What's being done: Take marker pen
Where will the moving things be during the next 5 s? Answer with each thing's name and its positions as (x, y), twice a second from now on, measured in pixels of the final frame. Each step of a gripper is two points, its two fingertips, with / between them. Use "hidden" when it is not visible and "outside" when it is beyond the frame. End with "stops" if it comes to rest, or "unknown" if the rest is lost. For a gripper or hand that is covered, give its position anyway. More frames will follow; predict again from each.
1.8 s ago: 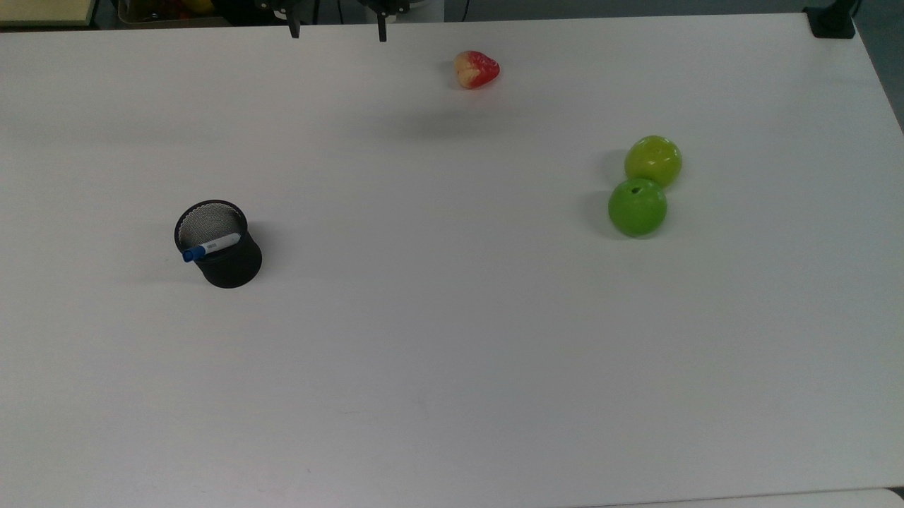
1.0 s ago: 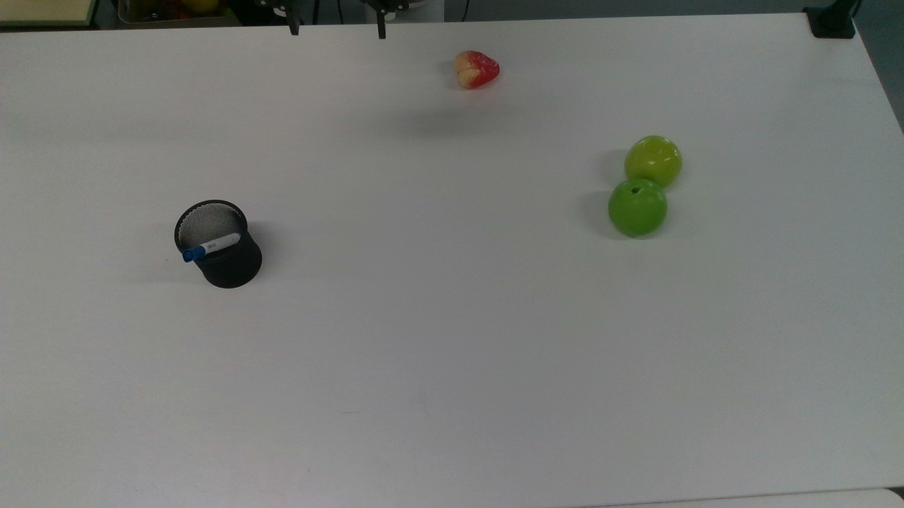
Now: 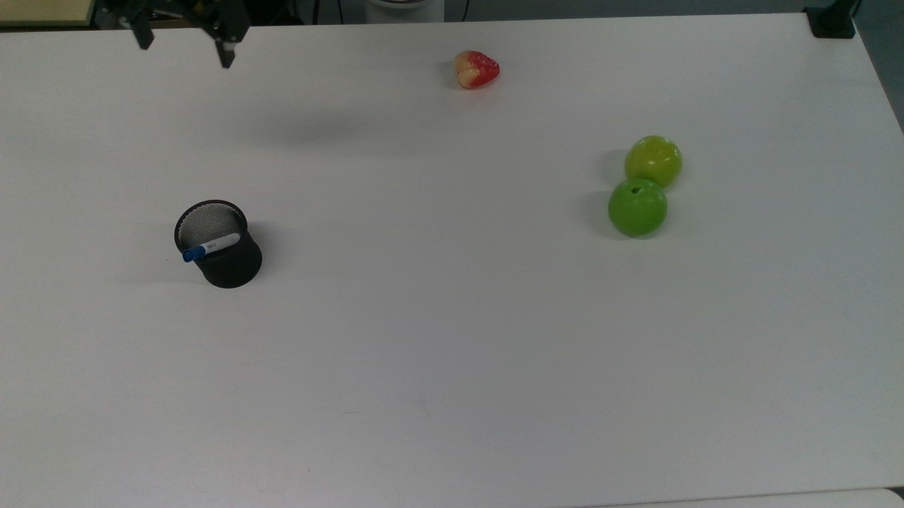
white marker with blue cap: (212, 247) (212, 247) (212, 247) (212, 247) (212, 247) (214, 247) (214, 247) (211, 246) (201, 242) (185, 235) (156, 212)
gripper: (150, 48)/(225, 65) (122, 131)/(193, 151) (129, 194)/(199, 213) (147, 230)/(213, 247) (170, 258)/(211, 269) (187, 264)/(206, 269) (190, 265)/(203, 268) (187, 264)/(199, 268) (174, 259)/(186, 262) (162, 252)/(175, 256) (115, 218)/(128, 222)

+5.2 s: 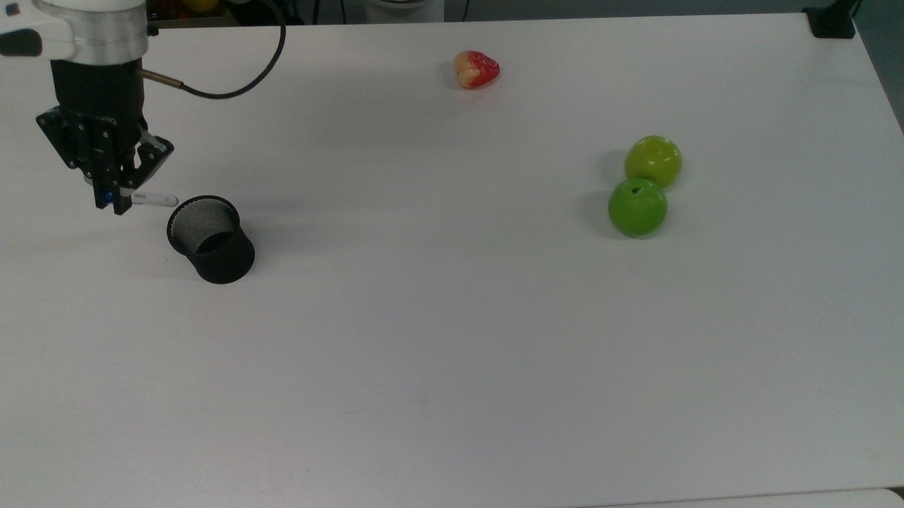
white marker with blue cap: (141, 199) (155, 178) (261, 148) (365, 125) (409, 115) (413, 141) (414, 152) (413, 163) (413, 187) (420, 185) (429, 182)
gripper: (107, 208)/(121, 212) (125, 186)/(139, 190) (233, 161)/(248, 163) (358, 150)/(372, 150) (406, 144)/(418, 144) (410, 176)/(422, 175) (412, 188)/(423, 187) (408, 189)/(427, 188) (393, 188)/(442, 185) (386, 186)/(449, 182) (345, 113)/(416, 113)

